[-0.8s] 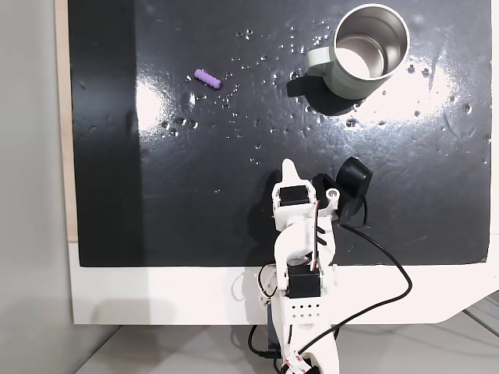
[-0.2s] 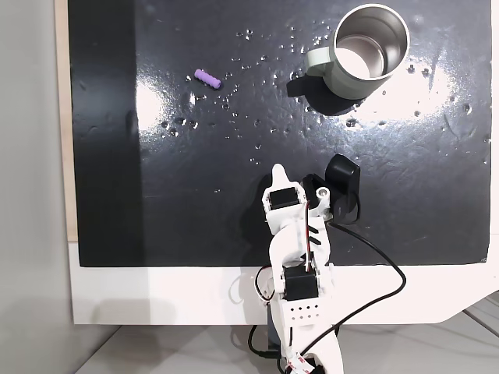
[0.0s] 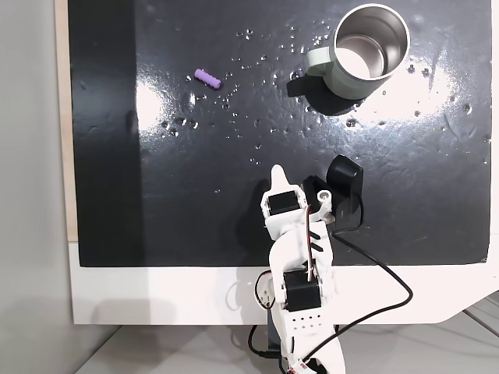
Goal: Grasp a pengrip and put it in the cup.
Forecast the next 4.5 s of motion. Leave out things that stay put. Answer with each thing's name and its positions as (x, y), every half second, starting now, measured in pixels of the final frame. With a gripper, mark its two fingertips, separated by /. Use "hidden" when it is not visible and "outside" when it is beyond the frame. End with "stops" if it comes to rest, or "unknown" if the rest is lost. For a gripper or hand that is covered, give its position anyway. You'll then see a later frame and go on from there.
purple pen grip: (207, 79) (207, 79) (207, 79) (207, 79) hidden hidden hidden hidden hidden (373, 41)
gripper: (280, 166)/(280, 166) (248, 153)/(248, 153) (226, 130)/(226, 130) (231, 88)/(231, 88) (218, 81)/(219, 78) (208, 82)/(218, 57) (207, 87)/(214, 71) (217, 75)/(217, 74) (319, 47)/(320, 46) (375, 39)/(376, 37)

